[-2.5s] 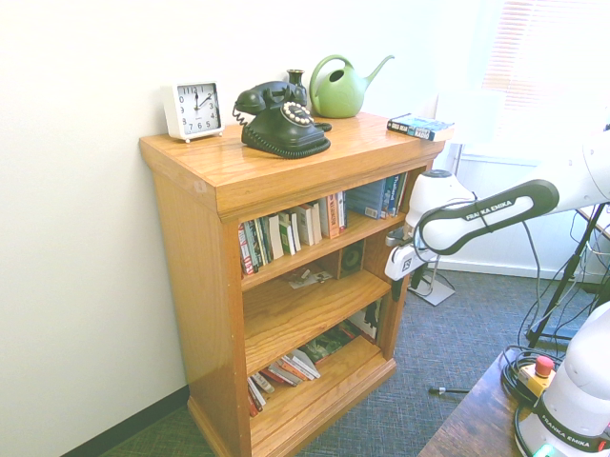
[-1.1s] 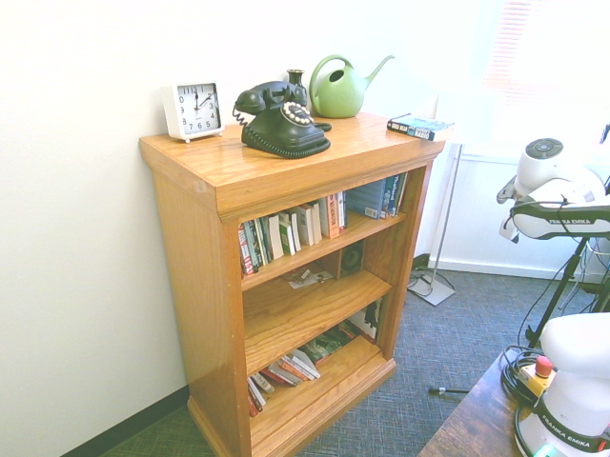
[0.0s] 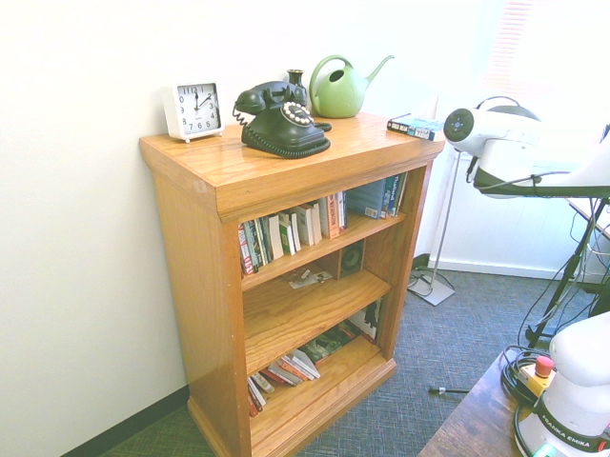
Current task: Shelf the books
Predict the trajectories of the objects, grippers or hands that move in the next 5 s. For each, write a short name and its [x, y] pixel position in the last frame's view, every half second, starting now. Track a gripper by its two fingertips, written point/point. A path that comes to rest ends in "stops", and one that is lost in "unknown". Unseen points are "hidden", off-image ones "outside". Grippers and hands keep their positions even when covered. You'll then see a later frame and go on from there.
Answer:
blue paperback book: [420, 127] [420, 127] [420, 127] hidden hidden hidden hidden hidden hidden [442, 129] [462, 136]
robot gripper: [478, 162]/[481, 133] [452, 149]/[456, 122] [437, 144]/[439, 116] [428, 141]/[431, 114] [425, 140]/[428, 114] [423, 139]/[426, 114] [423, 134]/[425, 119] [424, 132]/[425, 123] [424, 132]/[425, 123] [440, 134]/[442, 124] [466, 143]/[470, 133]

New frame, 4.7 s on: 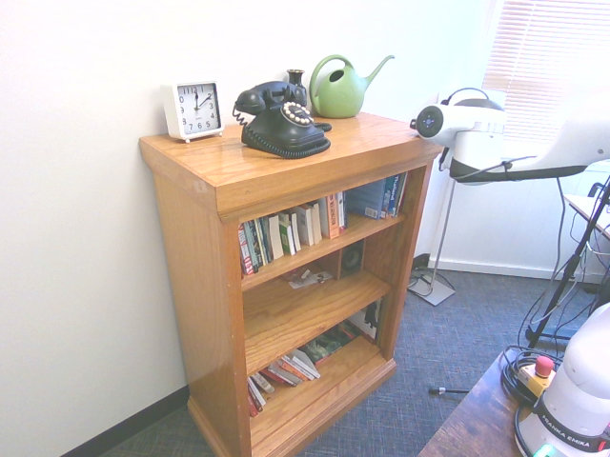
blue paperback book: [442, 129] [470, 145] [478, 177] [471, 191] [446, 196] [420, 201] [405, 201] [396, 200] [388, 199] [379, 202] [370, 204]
robot gripper: [447, 135]/[449, 125] [475, 153]/[479, 143] [484, 184]/[490, 177] [480, 197]/[486, 191] [453, 201]/[459, 196] [427, 206]/[433, 201] [412, 206]/[418, 201] [403, 204]/[410, 199] [395, 203]/[401, 198] [386, 207]/[392, 202] [377, 209]/[383, 204]

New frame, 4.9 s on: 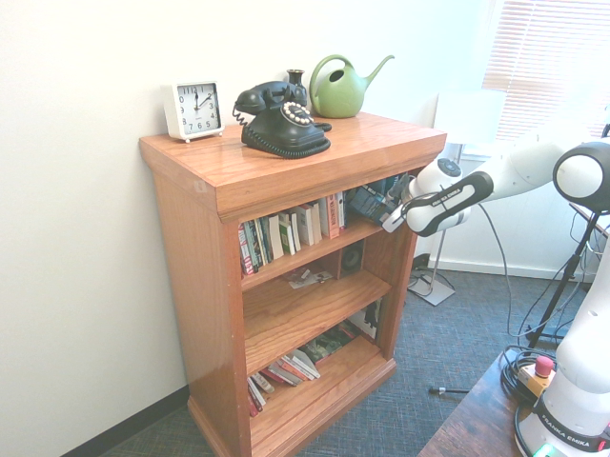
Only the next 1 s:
robot gripper: [378, 209]/[385, 205] [370, 208]/[377, 203] [364, 209]/[378, 200]

